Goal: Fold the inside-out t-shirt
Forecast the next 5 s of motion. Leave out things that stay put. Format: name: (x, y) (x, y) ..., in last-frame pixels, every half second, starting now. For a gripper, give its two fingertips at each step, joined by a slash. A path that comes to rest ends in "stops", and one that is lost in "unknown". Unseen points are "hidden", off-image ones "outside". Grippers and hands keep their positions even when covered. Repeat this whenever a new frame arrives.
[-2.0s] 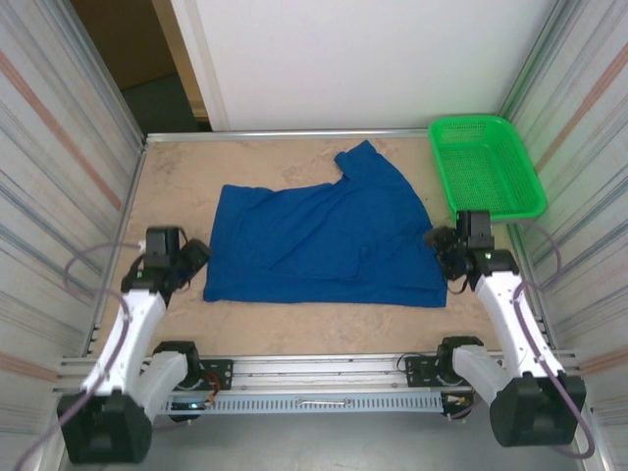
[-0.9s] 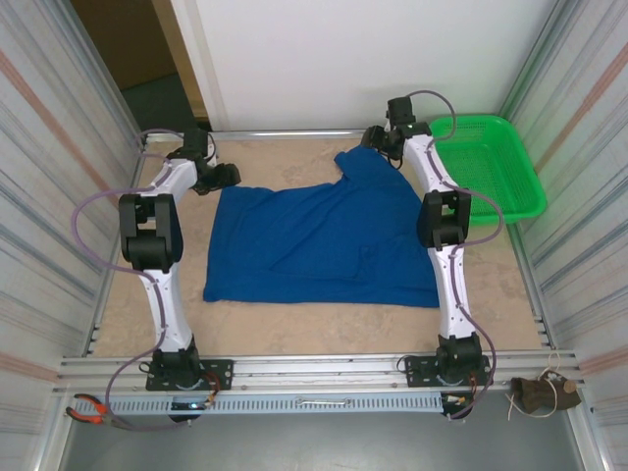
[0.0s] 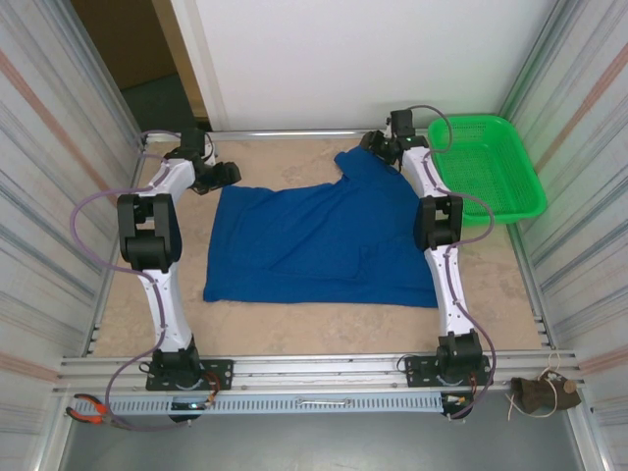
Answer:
robot's left gripper: (217, 186)/(237, 179) (216, 189)/(235, 183) (223, 184)/(238, 180) (231, 188)/(232, 188) (224, 211)/(225, 211) (223, 210)/(223, 210) (223, 210)/(224, 209) (224, 210)/(224, 209) (224, 209)/(225, 209) (224, 208)/(225, 207) (222, 189)/(223, 189)
robot's right gripper: (363, 145)/(375, 152) (373, 157)/(373, 157) (376, 158)/(376, 158) (376, 160)/(377, 160) (383, 190)/(385, 192) (384, 153)/(395, 160) (389, 182)/(401, 189) (391, 182)/(400, 187) (391, 179)/(400, 184) (390, 181)/(397, 185) (396, 171)/(396, 171)

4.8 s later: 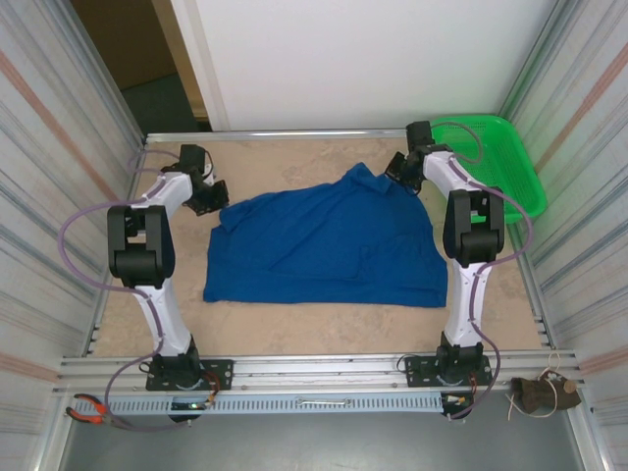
blue t-shirt: (333, 242) (329, 241) (326, 242) (325, 249) (326, 254) (326, 258) stops
robot's left gripper: (224, 205)/(225, 205) (220, 175)/(220, 175) (212, 185)/(213, 184) (207, 196)/(208, 196) (210, 205)/(211, 205) (213, 224)/(214, 224) (202, 227)/(213, 216) (225, 217)/(237, 207) stops
robot's right gripper: (394, 178)/(394, 178) (404, 145)/(404, 145) (407, 158)/(407, 158) (421, 182)/(421, 182) (430, 219)/(430, 219) (427, 247)/(427, 247) (421, 233)/(435, 241) (376, 226)/(390, 230) (378, 235)/(378, 235) (361, 264)/(361, 264) (384, 256)/(395, 259)

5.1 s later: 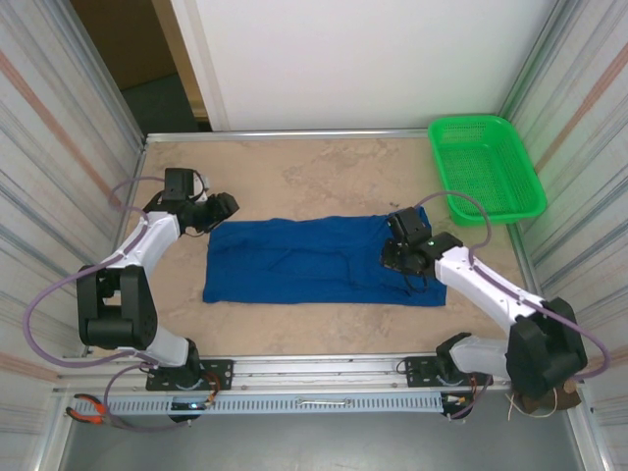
robot's left gripper: (223, 217)/(236, 208) (222, 218)/(235, 209) (210, 215)/(222, 208) (219, 222)/(228, 218) (224, 223)/(225, 223) (214, 220)/(224, 216) (218, 226)/(225, 223) (219, 201)/(219, 201) (209, 209)/(221, 203) (227, 235)/(238, 227) (214, 219)/(225, 211)
robot's right gripper: (387, 258)/(393, 260) (390, 280)/(391, 281) (364, 258)/(365, 258) (365, 263)/(365, 263) (365, 263)/(365, 263) (365, 263)/(365, 263) (365, 263)/(365, 263) (366, 264)/(367, 264) (367, 264)/(367, 264) (372, 264)/(372, 265) (393, 239)/(395, 241)

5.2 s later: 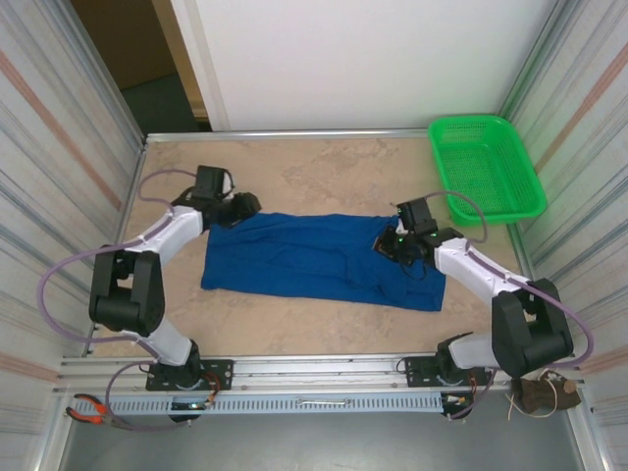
robot's left gripper: (245, 214)/(257, 208) (249, 243)/(261, 236) (265, 210)/(278, 206) (269, 217)/(282, 212) (269, 217)/(282, 213) (268, 218)/(280, 214) (233, 218)/(245, 211) (232, 226)/(244, 219) (239, 243)/(252, 237) (254, 258)/(268, 252) (237, 217)/(251, 210)
robot's right gripper: (377, 247)/(378, 248) (390, 272)/(394, 275) (429, 238)/(449, 256) (426, 244)/(447, 265) (404, 238)/(424, 255) (399, 247)/(411, 254) (400, 251)/(401, 251) (387, 252)/(400, 259) (405, 254)/(405, 255) (405, 232)/(406, 232) (376, 232)/(377, 232)

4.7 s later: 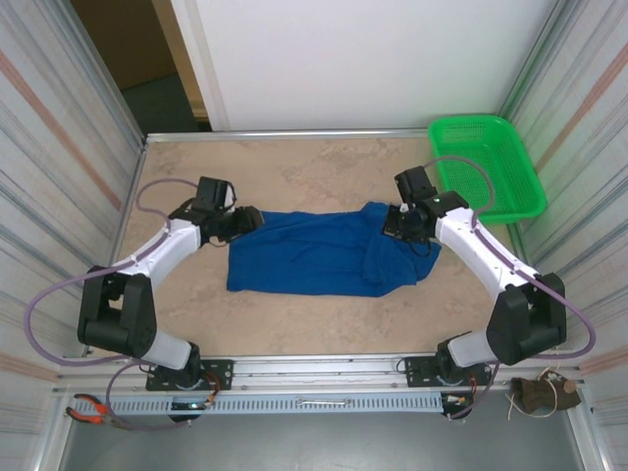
blue t-shirt: (332, 250) (316, 251) (299, 251) (288, 251) stops
robot's left gripper: (245, 229)/(260, 222) (235, 215)/(249, 207) (230, 214)/(243, 205) (225, 208)/(236, 199) (203, 195)/(214, 184) (248, 220)/(263, 214) (296, 248)/(316, 258) (296, 259)/(296, 259) (226, 276)/(239, 273) (248, 237)/(275, 236) (292, 220)/(314, 233)
robot's right gripper: (392, 232)/(392, 232) (362, 233)/(362, 233) (328, 228)/(329, 228) (299, 228)/(299, 228) (224, 231)/(245, 233) (341, 222)/(358, 232) (353, 230)/(370, 240) (355, 233)/(371, 243) (344, 242)/(361, 251) (335, 248)/(352, 256) (326, 245)/(341, 253)

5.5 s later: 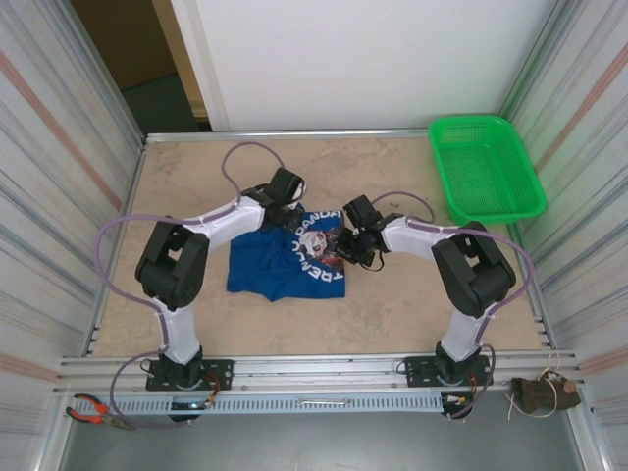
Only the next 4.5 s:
blue t-shirt: (286, 253) (305, 249) (307, 252) (308, 252) (310, 252) (317, 255) (334, 253) stops
robot's left gripper: (289, 218)/(290, 218) (240, 208)/(259, 204) (280, 223)/(304, 229) (283, 251)/(288, 253) (232, 267)/(251, 264) (270, 270)/(289, 265) (293, 215)/(311, 213) (299, 213)/(318, 212) (300, 274)/(318, 272) (323, 255)/(341, 258)
robot's right gripper: (341, 255)/(341, 255) (359, 258)/(359, 258) (362, 262)/(362, 262) (363, 261)/(363, 262) (363, 261)/(363, 261) (368, 266)/(368, 266) (369, 303)/(377, 308) (379, 258)/(382, 260) (377, 287)/(377, 287) (394, 219)/(404, 228)

